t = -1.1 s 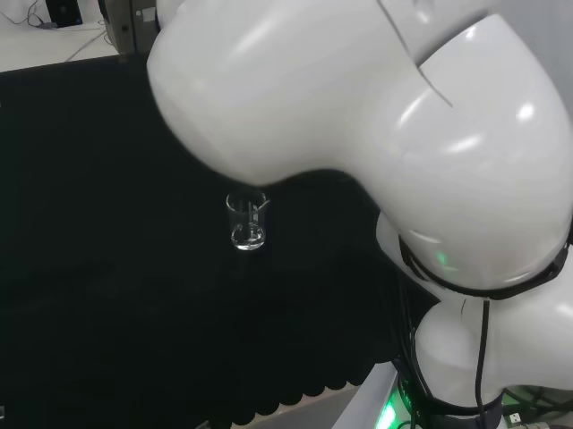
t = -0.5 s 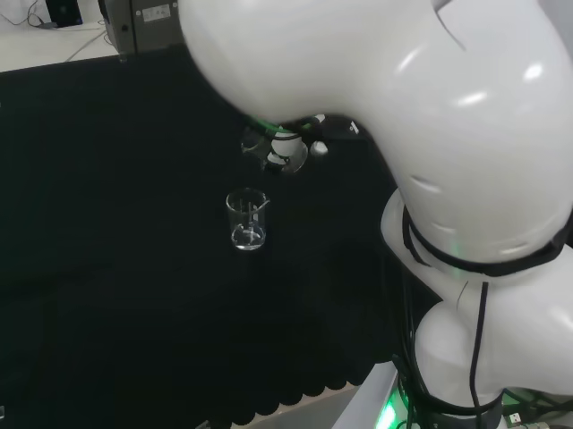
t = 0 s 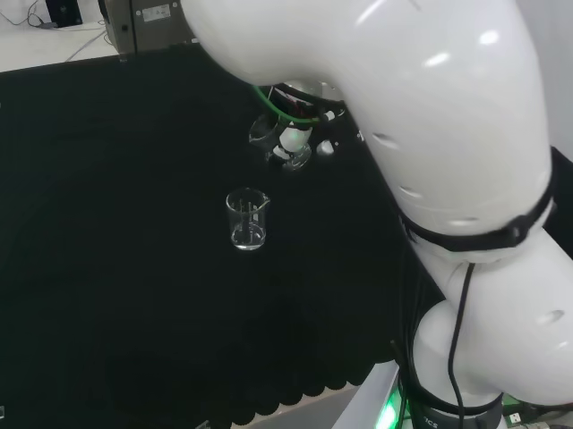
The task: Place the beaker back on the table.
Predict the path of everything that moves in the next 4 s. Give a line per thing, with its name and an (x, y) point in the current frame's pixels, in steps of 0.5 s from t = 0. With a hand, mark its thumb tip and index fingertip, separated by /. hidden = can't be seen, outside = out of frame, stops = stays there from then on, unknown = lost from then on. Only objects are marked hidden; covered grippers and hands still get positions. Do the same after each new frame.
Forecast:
clear glass beaker: (280, 142) (277, 137) (269, 142) (263, 152) stops
robot hand: (272, 162)/(282, 130) (270, 156)/(276, 124) (262, 158)/(268, 127) (257, 167)/(264, 137) (258, 170)/(264, 140) (261, 168)/(265, 137) (269, 160)/(267, 121) (276, 139)/(273, 100) (281, 121)/(278, 82)

